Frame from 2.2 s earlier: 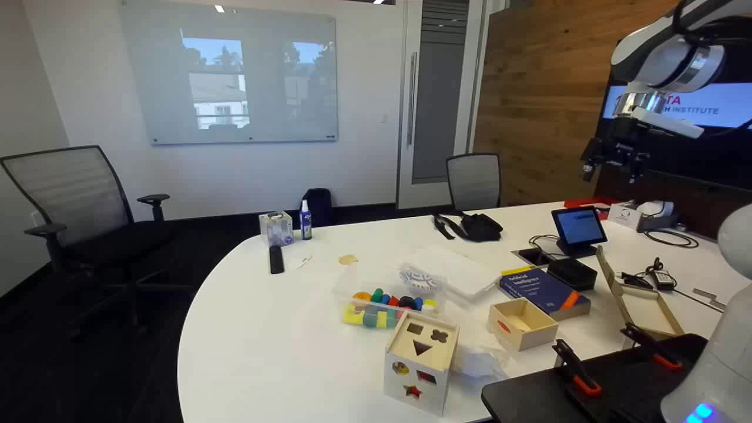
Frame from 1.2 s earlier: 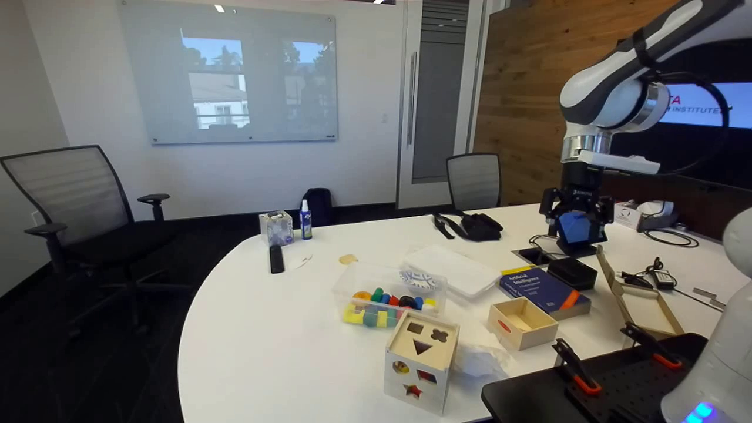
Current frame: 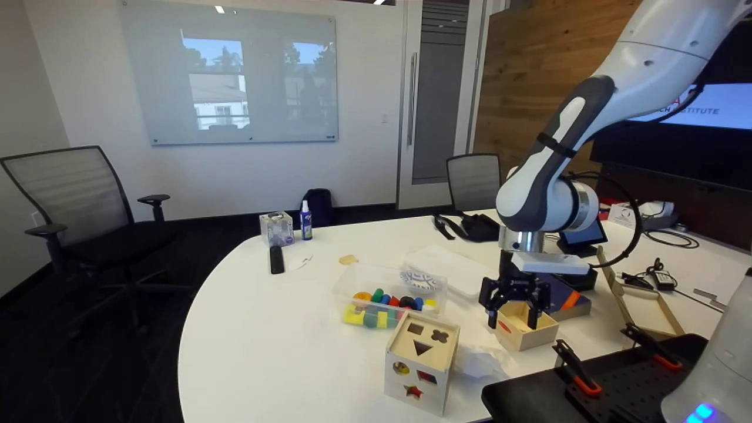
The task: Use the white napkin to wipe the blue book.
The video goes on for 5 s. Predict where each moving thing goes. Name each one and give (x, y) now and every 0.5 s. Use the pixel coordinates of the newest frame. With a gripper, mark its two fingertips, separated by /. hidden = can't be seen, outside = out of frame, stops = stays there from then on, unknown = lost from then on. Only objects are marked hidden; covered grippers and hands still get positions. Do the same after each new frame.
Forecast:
white napkin: (478, 364) (478, 364) (478, 364) (478, 364) (480, 365) (483, 349) (497, 319) (521, 286) (536, 275) (539, 279) (541, 280)
gripper: (528, 326)/(493, 326) (526, 352)/(490, 351) (514, 356)/(480, 355) (502, 356)/(471, 357) (486, 362)/(473, 363) (480, 353)/(479, 353) (490, 301)/(490, 301) (522, 262)/(521, 262) (542, 263)/(541, 263) (543, 276)/(543, 276) (549, 270)/(549, 270)

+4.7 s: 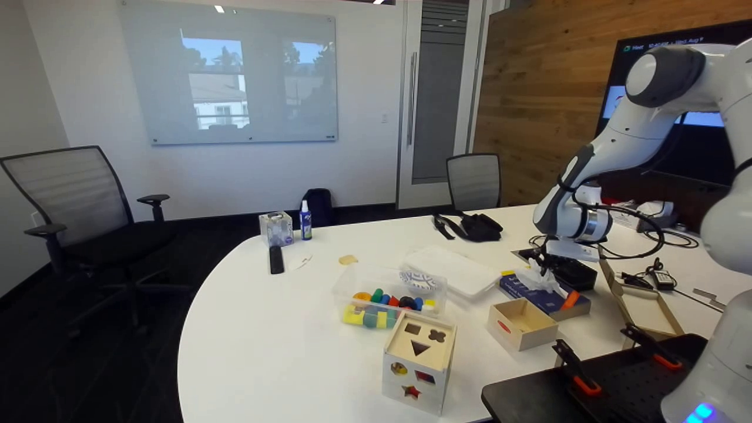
white napkin: (541, 281) (541, 279) (534, 277) (530, 278) (545, 280) (550, 281) (542, 284) (543, 286) (552, 285) (552, 287) (560, 289)
gripper: (544, 274)/(544, 274) (549, 269)/(549, 269) (527, 274)/(527, 274) (522, 278)/(522, 277) (549, 276)/(549, 276) (545, 276)/(544, 276) (530, 280)/(529, 279) (546, 285)/(545, 284) (562, 278)/(561, 278) (537, 284)/(536, 284) (550, 291)/(550, 290)

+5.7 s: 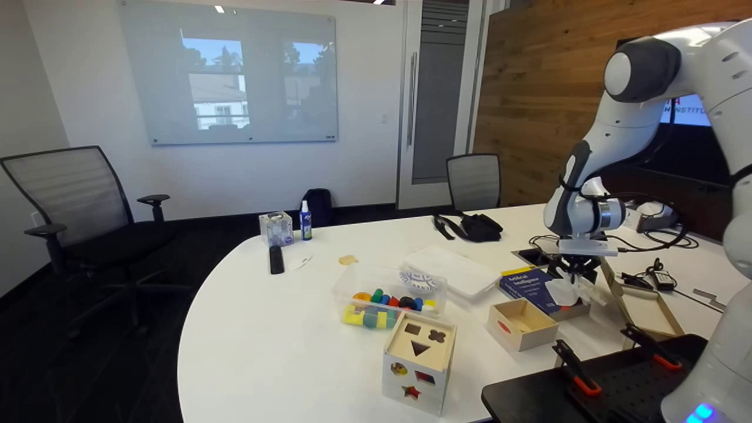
white napkin: (573, 291) (561, 284) (549, 276) (541, 275) (533, 274) (525, 275) (524, 292) (529, 323) (525, 345) (508, 354) (496, 361)
gripper: (575, 281)/(574, 281) (554, 277)/(553, 277) (550, 266)/(549, 266) (534, 270)/(533, 270) (529, 270)/(529, 269) (529, 263)/(529, 263) (524, 278)/(523, 278) (541, 317)/(540, 317) (530, 336)/(530, 336) (518, 349)/(516, 349) (522, 341)/(506, 340)

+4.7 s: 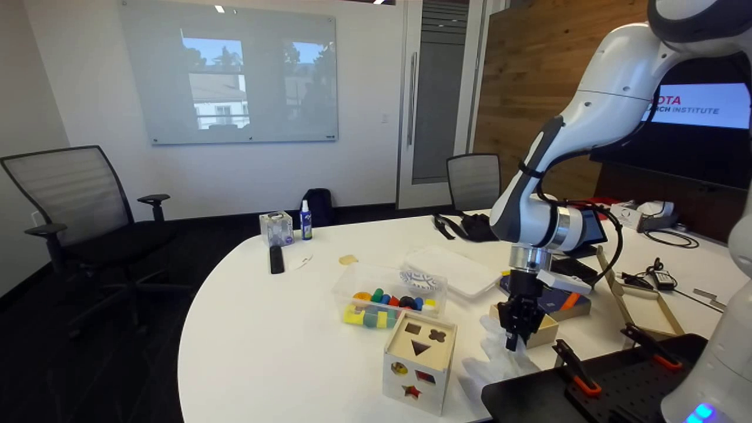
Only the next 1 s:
white napkin: (499, 358) (493, 363) (486, 367)
gripper: (520, 349)/(512, 349) (526, 331)/(505, 328) (531, 296)/(507, 299)

